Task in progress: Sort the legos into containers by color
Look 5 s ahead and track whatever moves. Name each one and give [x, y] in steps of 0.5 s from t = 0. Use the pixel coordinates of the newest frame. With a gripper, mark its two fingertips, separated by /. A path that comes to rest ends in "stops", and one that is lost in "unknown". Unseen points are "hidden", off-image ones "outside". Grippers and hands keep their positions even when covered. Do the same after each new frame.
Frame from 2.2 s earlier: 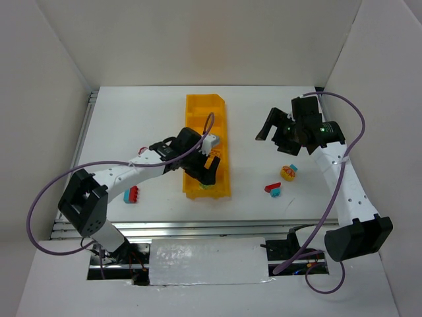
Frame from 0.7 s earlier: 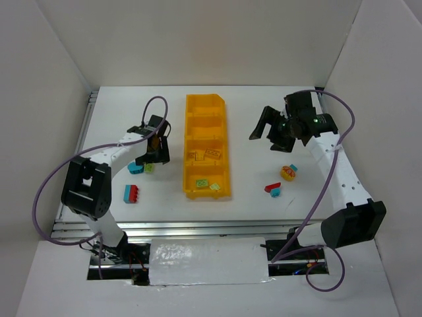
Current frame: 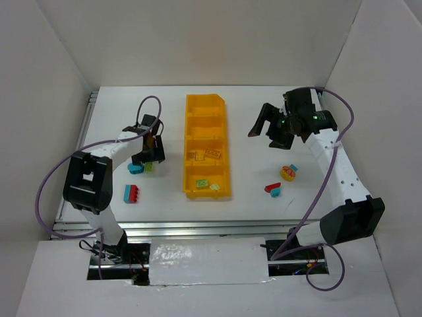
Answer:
lime green brick: [150, 168] [150, 168] [149, 167] [150, 167] [160, 151] hidden hidden [206, 177] [214, 178] stops
robot's left gripper: [141, 165]/[158, 161] [141, 163]/[158, 161] [144, 163]/[161, 161] [145, 169]/[158, 168] [154, 159]/[162, 158] [198, 145]/[206, 146] [197, 173]/[205, 174] [190, 172]/[209, 177] [176, 145]/[196, 147] [174, 143]/[195, 146] [178, 146]/[197, 149]
robot's right gripper: [250, 135]/[269, 145] [249, 133]/[268, 143] [247, 133]/[266, 143] [247, 130]/[266, 141] [246, 128]/[265, 139] [253, 121]/[271, 133] [265, 122]/[283, 135] [267, 126]/[285, 139] [277, 152]/[296, 165] [281, 167]/[297, 181] [281, 170]/[295, 182]

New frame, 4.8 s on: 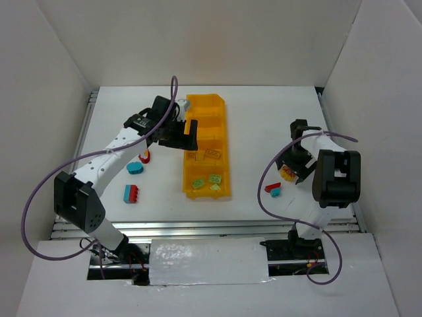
yellow oval brick with orange pattern: [288, 173] [286, 171] [251, 135] [226, 138] [219, 136] [216, 136] [214, 135] [214, 138] [214, 141] [215, 144] [216, 147]
small teal brick: [293, 168] hidden hidden [218, 136] hidden hidden hidden hidden hidden hidden hidden
robot's left gripper: [177, 145]/[197, 148] [177, 143]/[196, 146] [186, 122]/[201, 116] [199, 133]/[210, 124] [204, 137]/[213, 129] [207, 135]/[214, 129] [203, 134]/[213, 127] [204, 134]/[214, 127] [211, 136]/[218, 129] [212, 138]/[218, 134] [213, 139]/[217, 137]
robot's right gripper: [281, 170]/[297, 183] [281, 169]/[293, 179] [246, 133]/[261, 136] [215, 145]/[228, 139] [208, 146]/[221, 140] [207, 144]/[221, 138] [204, 140]/[219, 136] [207, 146]/[221, 142] [205, 147]/[219, 142] [205, 149]/[219, 145] [205, 153]/[220, 149]

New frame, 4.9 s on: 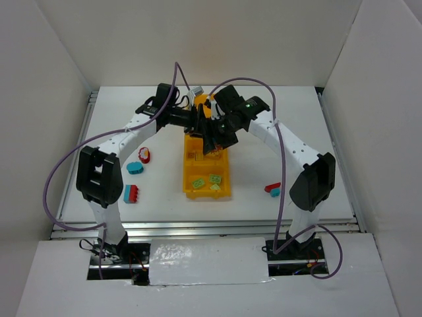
yellow oval brick with orange pattern: [216, 147] [216, 147] [216, 147] [219, 143] [229, 134] [232, 131] [243, 131] [243, 134] [227, 134] [210, 146] [210, 155]
small teal brick: hidden hidden hidden hidden [202, 133] [200, 131] [199, 125] [206, 131] [207, 133] hidden hidden
robot's left gripper: [213, 139]/[217, 137] [214, 139]/[217, 138] [213, 139]/[217, 137] [213, 136]/[217, 134] [200, 130]/[204, 127] [199, 127]/[204, 124] [196, 121]/[202, 119] [197, 124]/[209, 121] [180, 106]/[198, 101] [122, 130]/[143, 121] [120, 152]/[140, 143]
robot's right gripper: [205, 152]/[219, 149] [206, 153]/[220, 150] [207, 153]/[221, 150] [208, 150]/[222, 146] [214, 134]/[228, 130] [218, 132]/[233, 129] [230, 129]/[247, 128] [233, 135]/[249, 134] [218, 135]/[233, 137] [200, 140]/[216, 142] [196, 139]/[217, 141]

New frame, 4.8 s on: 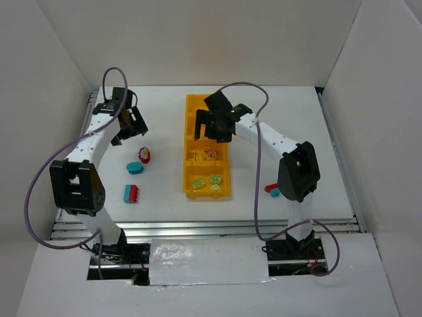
teal oval brick: [135, 168] [135, 168] [135, 168] [135, 168] [135, 168] [142, 134] [176, 108] [198, 112] [197, 125] stops
robot's left gripper: [121, 143]/[141, 134] [121, 160]/[141, 153] [125, 171]/[145, 164] [123, 171]/[143, 164] [126, 170]/[141, 165] [126, 141]/[142, 134] [175, 97]/[188, 93] [195, 110]/[208, 108] [186, 114]/[204, 111] [128, 122]/[147, 114] [130, 155]/[149, 151]
robot's right gripper: [196, 139]/[217, 141] [198, 137]/[219, 140] [198, 139]/[219, 140] [197, 139]/[219, 141] [197, 140]/[218, 141] [201, 137]/[222, 140] [236, 126]/[256, 135] [241, 131]/[261, 141] [240, 130]/[259, 141] [238, 131]/[257, 141] [236, 133]/[255, 143]

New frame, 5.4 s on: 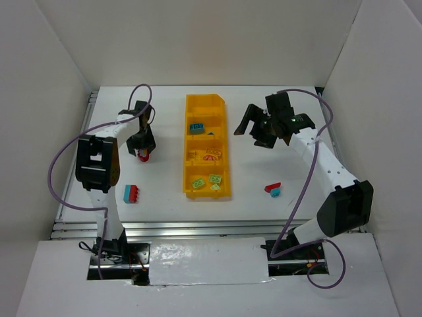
red rounded brick with white flower: [144, 153] [152, 134] [175, 102] [195, 99] [203, 108] [207, 108] stops
red curved brick: [272, 187] [272, 187] [272, 187] [272, 187] [272, 187] [272, 187] [272, 186] [270, 186] [269, 178] [253, 135] [239, 124]
teal square brick: [275, 192] [275, 192] [275, 192] [275, 192] [275, 192] [275, 192] [274, 192] [273, 191] [273, 182] [257, 139] [243, 127]
robot's left gripper: [135, 155]/[148, 152] [144, 138]/[153, 135] [169, 100]/[177, 97] [190, 99]/[197, 95] [183, 94]/[197, 89] [152, 94]/[171, 89] [155, 120]/[174, 116] [162, 124]/[180, 121] [162, 120]/[180, 116] [206, 126]/[219, 125] [222, 126]/[233, 125]
robot's right gripper: [236, 133]/[255, 143] [236, 134]/[254, 144] [236, 134]/[254, 143] [239, 134]/[258, 144] [244, 137]/[264, 146] [259, 171]/[280, 181] [265, 183]/[281, 199] [267, 182]/[280, 197] [270, 180]/[277, 187] [252, 119]/[262, 126] [238, 122]/[248, 128]

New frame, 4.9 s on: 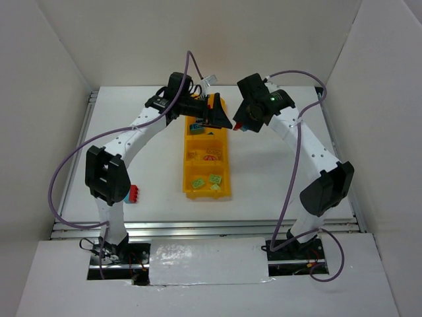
red curved brick: [239, 124] [237, 123] [235, 118] [239, 116] [239, 114] [237, 113] [235, 113] [236, 113] [230, 106] [225, 98] [225, 101]
teal square brick: [244, 127] [242, 127] [240, 123] [243, 121] [242, 118] [240, 119] [238, 119] [238, 119] [233, 112] [230, 106] [238, 190]
robot's left gripper: [221, 127]/[232, 126] [226, 122]/[235, 120] [229, 119]/[235, 117] [229, 119]/[237, 116] [230, 122]/[237, 119] [230, 120]/[238, 117] [233, 118]/[236, 117] [232, 118]/[235, 117] [227, 113]/[229, 111] [223, 106]/[222, 104] [223, 110]/[221, 108]
robot's right gripper: [239, 122]/[250, 127] [237, 120]/[246, 128] [235, 116]/[243, 125] [240, 114]/[247, 124] [238, 110]/[245, 120] [238, 109]/[245, 119] [234, 112]/[241, 121] [225, 105]/[238, 122] [234, 108]/[244, 124] [225, 113]/[227, 118] [225, 108]/[226, 110]

